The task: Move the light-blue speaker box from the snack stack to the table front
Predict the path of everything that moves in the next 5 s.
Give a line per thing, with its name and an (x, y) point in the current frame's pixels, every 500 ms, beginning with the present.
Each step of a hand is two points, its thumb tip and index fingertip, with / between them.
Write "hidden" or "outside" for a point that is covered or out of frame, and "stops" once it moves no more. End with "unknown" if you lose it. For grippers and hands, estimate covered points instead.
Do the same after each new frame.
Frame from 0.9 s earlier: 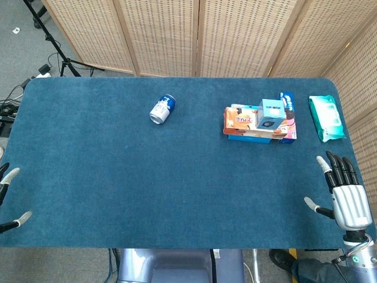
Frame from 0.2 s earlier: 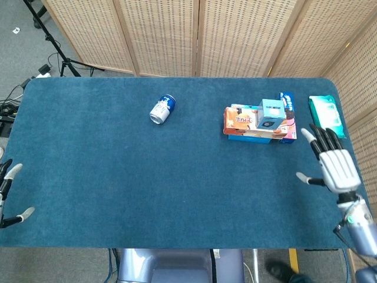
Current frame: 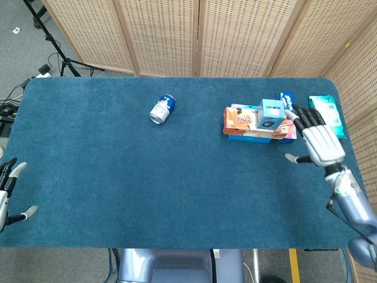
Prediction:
light-blue speaker box: (270, 114) (270, 114) (270, 114) (269, 121) (271, 146) (274, 180) (274, 180) (274, 180) (274, 182) (266, 198) (264, 202)
left robot hand: (37, 206)/(26, 163) (42, 204)/(34, 161) (41, 200)/(31, 157) (40, 201)/(31, 158) (40, 202)/(31, 159) (40, 205)/(31, 161) (39, 205)/(29, 162) stops
right robot hand: (286, 155)/(286, 110) (283, 134)/(273, 90) (262, 129)/(259, 91) (261, 135)/(261, 101) (264, 158)/(262, 129) (269, 190)/(262, 166) (269, 205)/(257, 167) (280, 196)/(270, 158) (273, 192)/(268, 167) (267, 206)/(260, 180) (265, 208)/(255, 176)

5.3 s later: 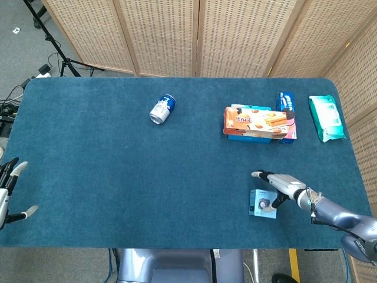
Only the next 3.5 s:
light-blue speaker box: (263, 204) (263, 200) (263, 200) (260, 198) (253, 200) (253, 202) (256, 194) (256, 193)
left robot hand: (38, 206)/(27, 162) (39, 208)/(29, 163) (38, 208)/(29, 163) (39, 207)/(29, 163) (39, 207)/(29, 163) (38, 206)/(29, 163) (39, 206)/(29, 163) (34, 201)/(21, 158)
right robot hand: (263, 209)/(252, 174) (269, 207)/(257, 167) (267, 217)/(254, 179) (263, 210)/(253, 182) (256, 208)/(247, 182) (256, 204)/(248, 185) (261, 199)/(254, 161) (277, 193)/(272, 150)

